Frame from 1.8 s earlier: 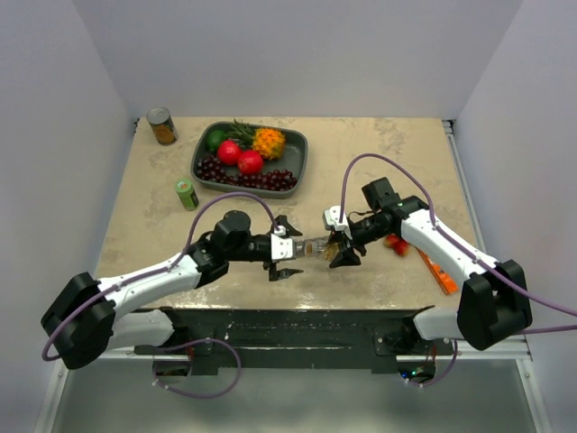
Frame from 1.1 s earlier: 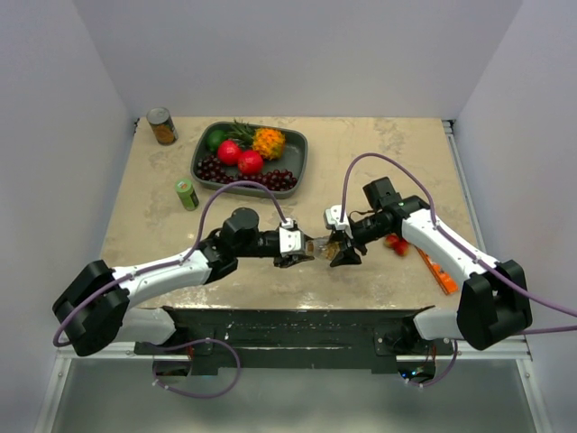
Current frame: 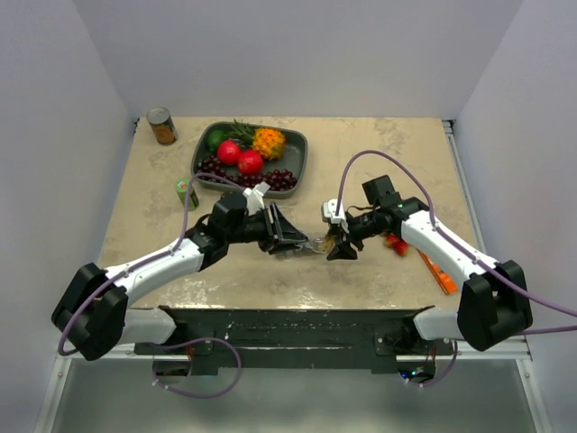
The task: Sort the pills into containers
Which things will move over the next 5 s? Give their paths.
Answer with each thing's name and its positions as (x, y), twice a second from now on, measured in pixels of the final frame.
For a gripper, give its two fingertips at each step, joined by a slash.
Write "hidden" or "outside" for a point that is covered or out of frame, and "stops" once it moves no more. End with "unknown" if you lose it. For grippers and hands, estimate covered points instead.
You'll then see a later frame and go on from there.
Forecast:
clear pill bottle: (323, 244) (323, 243) (323, 243) (331, 227) (359, 157) (366, 153) (354, 198) (330, 225) (325, 240) (322, 248) (321, 252)
small round bottle cap: (304, 240) hidden (228, 255) stops
robot's left gripper: (301, 245)/(307, 239) (255, 236)/(264, 230) (217, 258)/(242, 247) (235, 233)/(259, 235) (240, 221)/(261, 236) (241, 219)/(261, 237) (239, 218)/(260, 237) (238, 217)/(259, 237) (232, 214)/(255, 232) (216, 214)/(243, 227) (213, 214)/(241, 226)
robot's right gripper: (327, 257)/(325, 240) (328, 257)/(326, 239) (328, 257)/(327, 240) (330, 256)/(328, 240) (363, 155)/(372, 139) (369, 154)/(372, 136) (347, 217)/(347, 199) (328, 240)/(329, 222) (329, 257)/(327, 239) (329, 264)/(328, 247) (328, 268)/(326, 252)

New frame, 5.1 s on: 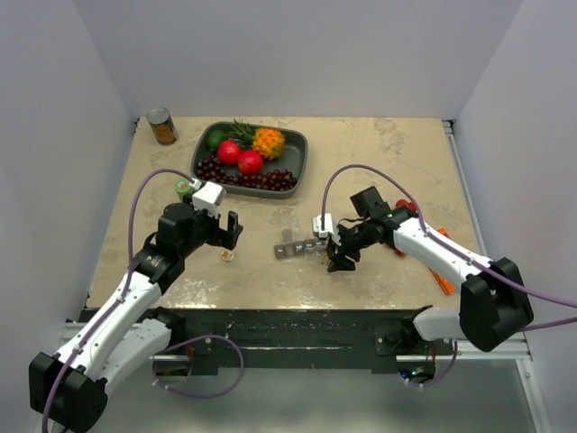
clear pill bottle: (321, 253) (321, 253) (321, 253) (318, 249) (310, 247) (307, 246) (305, 245) stops
robot's right gripper: (328, 269)/(326, 252) (328, 269)/(326, 252) (328, 268)/(326, 252) (326, 264)/(324, 248) (318, 259)/(317, 244) stops

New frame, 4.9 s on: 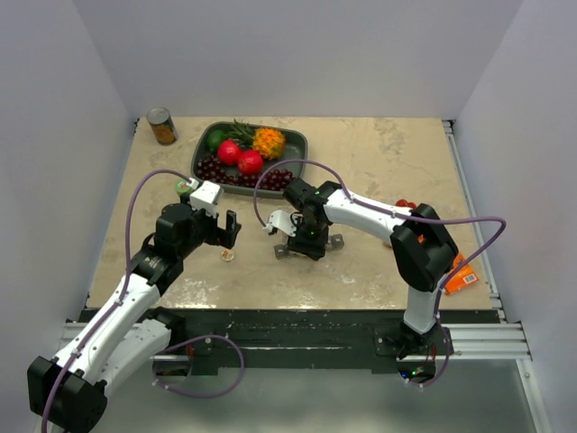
clear pill bottle: (300, 245) (300, 245) (300, 245) (299, 245) (300, 245) (301, 241) (305, 230) (302, 233) (309, 234) (315, 230) (317, 230)
robot's left gripper: (211, 212)/(239, 224) (211, 212)/(239, 224) (211, 212)/(239, 224) (210, 212)/(239, 224) (210, 212)/(239, 224) (210, 211)/(239, 224) (210, 211)/(239, 222) (215, 226)/(242, 228) (214, 236)/(241, 235) (209, 249)/(237, 244) (209, 253)/(237, 248)
robot's right gripper: (316, 257)/(317, 242) (316, 256)/(317, 240) (315, 257)/(316, 241) (316, 257)/(317, 241) (315, 257)/(316, 241) (313, 255)/(315, 240) (312, 242)/(313, 226) (302, 249)/(298, 230) (313, 250)/(308, 229) (316, 245)/(313, 225) (317, 245)/(314, 226)

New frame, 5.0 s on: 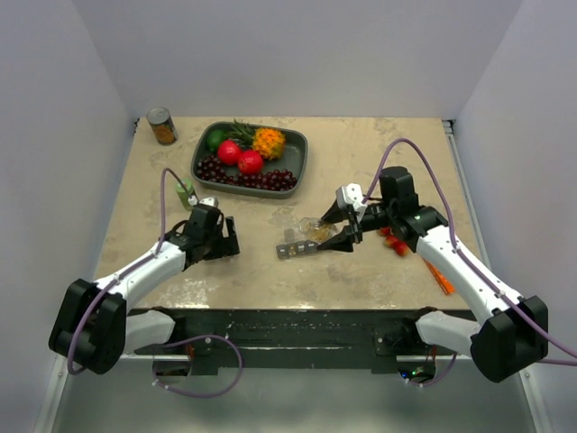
small round bottle cap: hidden hidden hidden hidden (264, 233) (280, 229) (289, 227) (295, 225) (301, 223) (305, 222) (306, 223)
robot's left gripper: (210, 253)/(237, 248) (222, 253)/(244, 251) (222, 257)/(237, 256) (229, 250)/(241, 249) (266, 236)/(275, 237) (283, 229)/(288, 231) (288, 228)/(292, 230) (294, 228)/(299, 229) (300, 226)/(305, 227) (303, 225)/(309, 226) (306, 227)/(313, 229)

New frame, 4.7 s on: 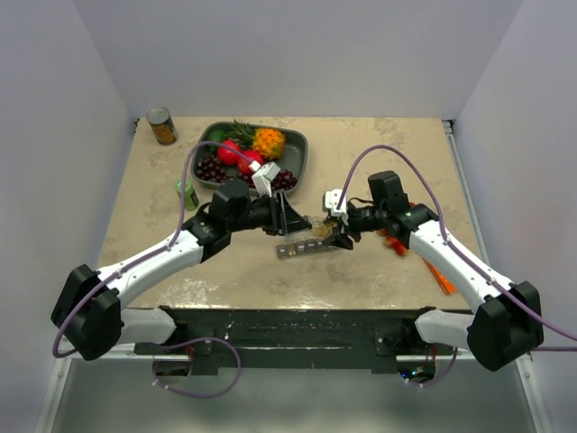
robot's left gripper: (303, 224)/(311, 225) (307, 231)/(313, 234) (305, 233)/(310, 238) (299, 232)/(309, 240) (282, 224)/(297, 239) (259, 214)/(278, 221) (274, 208)/(293, 202) (285, 218)/(304, 212) (295, 227)/(312, 224) (302, 230)/(312, 228) (307, 236)/(312, 242)
robot's right gripper: (322, 242)/(322, 224) (324, 250)/(324, 232) (323, 253)/(322, 236) (320, 252)/(319, 234) (319, 252)/(316, 234) (319, 251)/(317, 233) (320, 249)/(319, 231) (320, 249)/(319, 231) (320, 248)/(319, 230) (321, 248)/(319, 230) (324, 257)/(322, 239)

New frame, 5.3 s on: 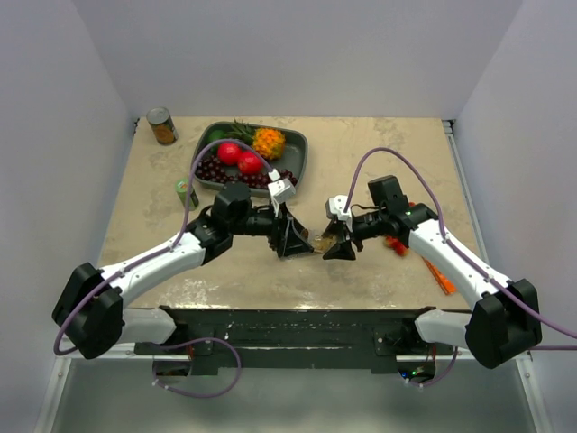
robot's left gripper: (307, 232)/(314, 248) (287, 214)/(300, 238) (265, 212)/(283, 214) (276, 221)/(294, 215) (281, 222)/(299, 216) (294, 223)/(311, 220) (303, 232)/(313, 231) (307, 233)/(314, 238) (295, 215)/(309, 234) (270, 203)/(289, 213) (276, 210)/(292, 213)

